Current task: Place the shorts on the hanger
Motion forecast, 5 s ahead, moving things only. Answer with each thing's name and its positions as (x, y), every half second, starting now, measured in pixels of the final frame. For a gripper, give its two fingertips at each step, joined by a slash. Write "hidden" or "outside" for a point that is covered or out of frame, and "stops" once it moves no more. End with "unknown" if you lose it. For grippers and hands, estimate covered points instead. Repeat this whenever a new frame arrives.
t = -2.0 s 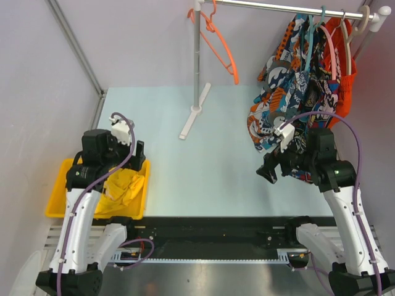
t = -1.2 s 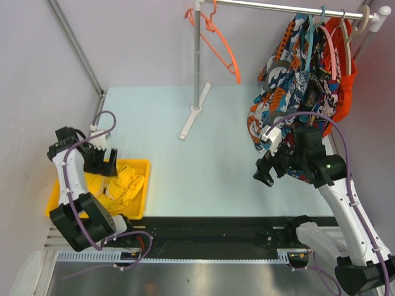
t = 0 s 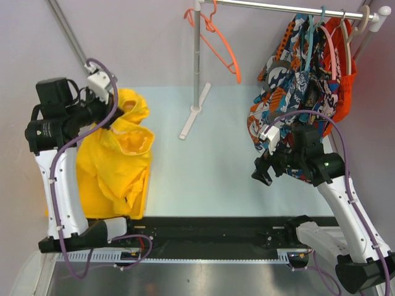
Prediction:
yellow shorts: (115, 154) (182, 116) (181, 121) (180, 123) (201, 144) (223, 165) (235, 178) (235, 178) (231, 176) (215, 180) (214, 181)
robot's left gripper: (123, 110)/(123, 110) (165, 77)/(165, 77) (176, 69)/(176, 69) (174, 71)/(174, 71) (161, 83)/(163, 82) (157, 129)/(174, 142) (185, 171)/(188, 194) (204, 182)/(205, 203) (199, 152)/(199, 152) (181, 156)/(181, 156) (177, 157)/(177, 157)
robot's right gripper: (252, 175)/(264, 158) (249, 169)/(261, 150) (222, 159)/(233, 136) (173, 152)/(186, 126) (217, 105)/(217, 105) (247, 131)/(247, 131) (246, 157)/(246, 157) (248, 156)/(248, 156) (257, 142)/(257, 142) (229, 155)/(232, 141) (228, 163)/(236, 145)

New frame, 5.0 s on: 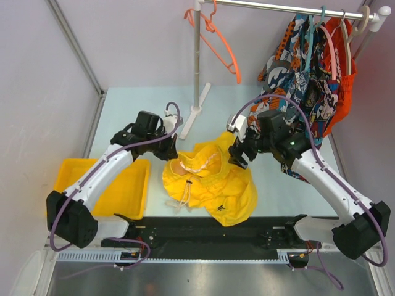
yellow shorts: (214, 181) (214, 181) (221, 177) (220, 178) (220, 179) (218, 173) (206, 134) (209, 132) (215, 163) (215, 178) (215, 178)
robot's left gripper: (177, 156)/(177, 156) (176, 157)/(176, 157) (155, 147)/(167, 162) (177, 139)/(182, 154) (196, 146)/(198, 159) (193, 145)/(193, 145) (155, 83)/(155, 83) (160, 84)/(160, 84) (176, 165)/(177, 166) (171, 178)/(174, 192) (164, 142)/(175, 164)
robot's right gripper: (229, 161)/(236, 144) (218, 172)/(219, 162) (242, 151)/(242, 151) (243, 169)/(243, 169) (247, 183)/(247, 183) (254, 170)/(254, 170) (273, 74)/(273, 74) (269, 82)/(269, 82) (243, 157)/(243, 157) (241, 189)/(242, 178) (241, 138)/(257, 115)

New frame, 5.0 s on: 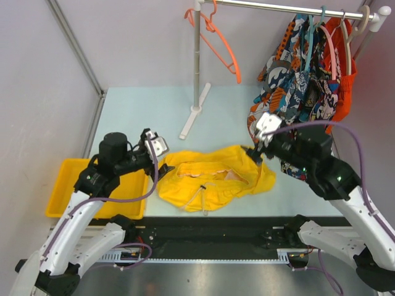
orange plastic hanger: (216, 36) (216, 36) (219, 34) (227, 27) (237, 56) (231, 114) (217, 165) (214, 170) (215, 172) (220, 181) (220, 185)
robot's left gripper: (164, 144)/(175, 166) (165, 136)/(178, 157) (164, 138)/(177, 159) (165, 138)/(178, 159) (166, 139)/(179, 159) (161, 143)/(174, 163) (166, 152)/(173, 177) (176, 166)/(177, 175) (177, 177)/(177, 177) (182, 179)/(182, 179) (181, 178)/(181, 178)
robot's right gripper: (241, 145)/(256, 122) (224, 68)/(246, 55) (222, 61)/(228, 57) (231, 49)/(233, 48) (250, 67)/(252, 66) (262, 134)/(263, 132) (255, 174)/(256, 171) (252, 177)/(252, 175) (247, 181)/(248, 169) (218, 169)/(221, 154) (212, 179)/(211, 165)

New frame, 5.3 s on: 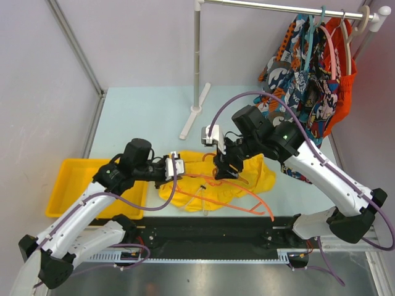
orange plastic hanger: (219, 187) (226, 177) (236, 168) (234, 164) (226, 165) (222, 166) (219, 168) (217, 169) (214, 170) (213, 170) (211, 168)
robot's left gripper: (182, 177)/(182, 177) (179, 165)/(181, 178) (175, 166)/(176, 180) (176, 172)/(176, 178) (176, 176)/(176, 176) (176, 177)/(176, 177) (174, 167)/(175, 181) (175, 169)/(176, 184) (170, 174)/(171, 192) (173, 180)/(173, 184) (173, 180)/(174, 184)
robot's right gripper: (215, 177)/(215, 166) (219, 167)/(219, 167) (234, 162)/(234, 162) (227, 161)/(227, 160) (222, 159)/(222, 159) (216, 162)/(216, 162) (213, 163)/(213, 163) (211, 165)/(211, 165) (207, 167)/(207, 166) (205, 167)/(205, 167) (211, 171)/(210, 151)

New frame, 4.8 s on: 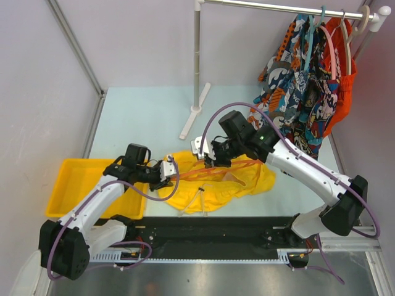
orange plastic hanger: (213, 170) (209, 166) (208, 163) (204, 161) (205, 165) (206, 165) (204, 164) (204, 163) (202, 159) (203, 158) (200, 156)
robot's left gripper: (173, 181)/(174, 184) (173, 180)/(174, 183) (174, 179)/(175, 182) (169, 178)/(170, 181) (166, 182)/(166, 185) (164, 180)/(164, 184) (164, 176)/(164, 179) (164, 175)/(164, 178) (163, 170)/(163, 173) (164, 167)/(164, 171) (159, 168)/(160, 171)
robot's right gripper: (205, 166)/(204, 166) (235, 166)/(241, 149) (241, 185)/(248, 172) (252, 173)/(255, 169) (258, 163)/(258, 163) (259, 161)/(259, 161) (260, 157)/(260, 157) (262, 155)/(262, 155) (256, 152)/(256, 152) (265, 148)/(265, 148) (250, 147)/(250, 147)

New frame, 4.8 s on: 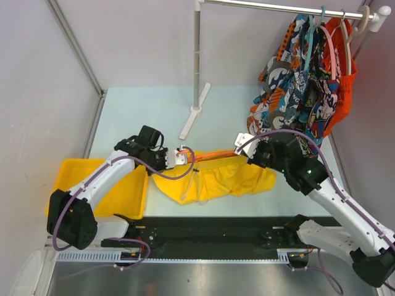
yellow shorts: (214, 175) (214, 172) (213, 174) (212, 175) (212, 175) (214, 171) (226, 145) (243, 123) (260, 109) (260, 106) (255, 106)
orange plastic hanger: (199, 157) (203, 155) (204, 156) (205, 158) (207, 156) (208, 146) (236, 99) (265, 62) (281, 42) (277, 39) (269, 42)
robot's left gripper: (161, 168)/(162, 171) (164, 164)/(165, 168) (161, 168)/(161, 172) (160, 168)/(161, 172) (162, 168)/(163, 171) (171, 150)/(173, 159) (169, 114)/(180, 139) (164, 107)/(179, 132) (164, 115)/(178, 139) (163, 119)/(177, 143) (167, 127)/(180, 147)
robot's right gripper: (249, 149)/(249, 149) (257, 146)/(257, 146) (246, 152)/(254, 134) (219, 169)/(218, 154) (217, 158)/(217, 158) (223, 144)/(223, 144) (253, 103)/(253, 103) (282, 65)/(282, 65) (296, 36)/(296, 36) (288, 29)/(288, 29) (268, 40)/(276, 35)

